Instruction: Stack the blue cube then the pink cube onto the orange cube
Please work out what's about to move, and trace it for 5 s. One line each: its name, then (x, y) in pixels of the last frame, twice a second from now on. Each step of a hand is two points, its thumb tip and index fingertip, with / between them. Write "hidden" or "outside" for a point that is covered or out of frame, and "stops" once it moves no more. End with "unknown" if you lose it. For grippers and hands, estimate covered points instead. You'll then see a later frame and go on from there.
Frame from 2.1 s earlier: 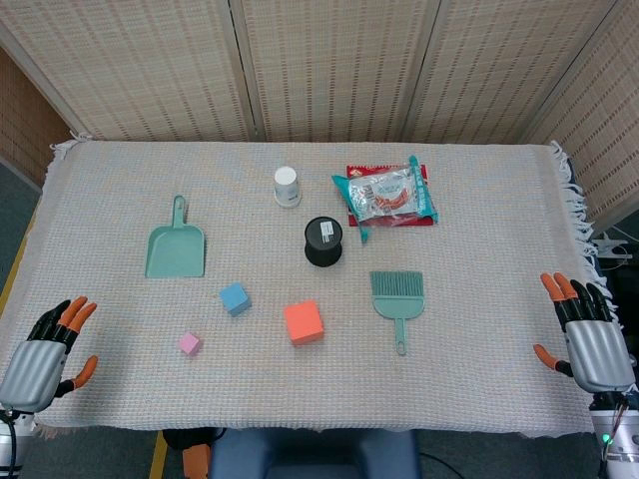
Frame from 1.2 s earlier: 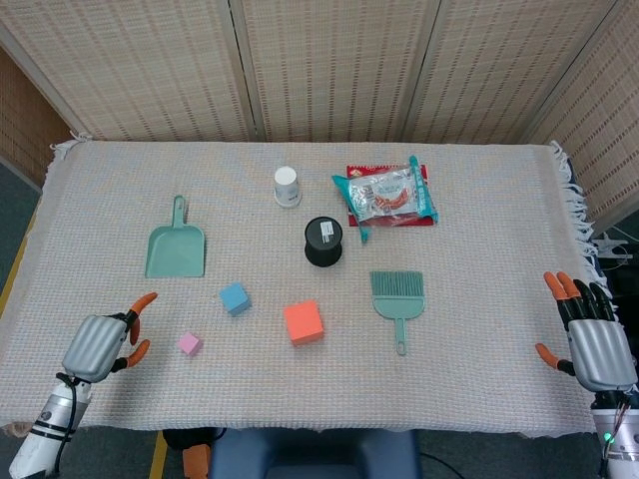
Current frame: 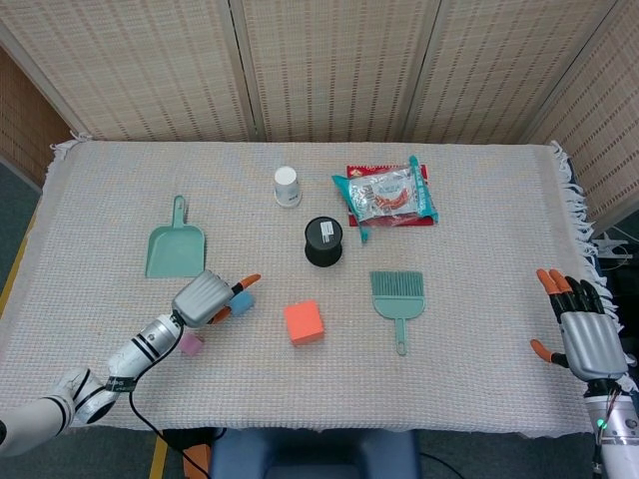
blue cube: (238, 300) (241, 298) (239, 298) (236, 296) (241, 301) (264, 315) (295, 322) (302, 320) (303, 316) stops
left hand: (230, 308)/(260, 275) (232, 305)/(257, 278) (227, 308)/(250, 285) (226, 306)/(247, 284) (230, 310)/(252, 288) (253, 323)/(278, 303) (287, 330)/(313, 320) (293, 327)/(321, 316) (294, 323)/(321, 311) (294, 324)/(323, 311) (295, 326)/(330, 308)
right hand: (532, 340)/(539, 269) (530, 344)/(536, 272) (529, 345)/(535, 274) (528, 347)/(533, 276) (528, 347)/(534, 275) (532, 346)/(541, 273) (539, 344)/(551, 270) stops

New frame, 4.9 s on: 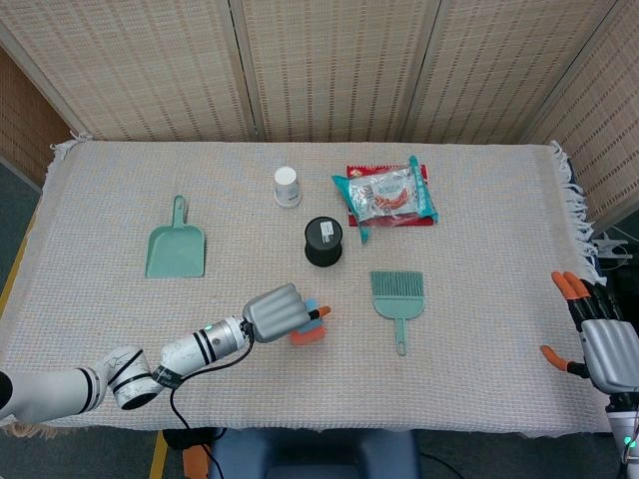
pink cube: hidden hidden hidden hidden (190, 345) (191, 342) (191, 334) (213, 314) (246, 300) (262, 297) hidden
left hand: (296, 326)/(329, 308) (295, 326)/(333, 304) (264, 324)/(303, 303) (201, 365)/(235, 334) (187, 360)/(215, 332) (184, 353)/(206, 331) (185, 341)/(203, 321) (205, 320)/(223, 301) (238, 306)/(257, 286) (267, 309)/(289, 291) (292, 318)/(314, 302)

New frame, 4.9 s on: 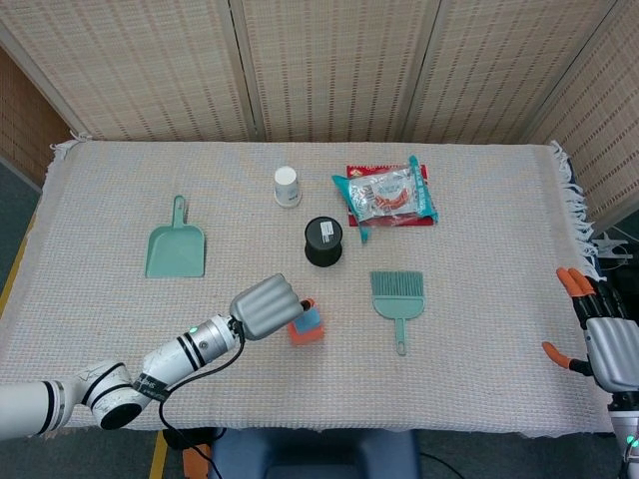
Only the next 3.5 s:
left hand: (291, 317)/(313, 301) (299, 320)/(321, 305) (307, 323)/(330, 310) (305, 324)/(329, 311) (304, 324)/(329, 310) (303, 324)/(330, 307) (293, 319)/(324, 297) (282, 311)/(313, 286)

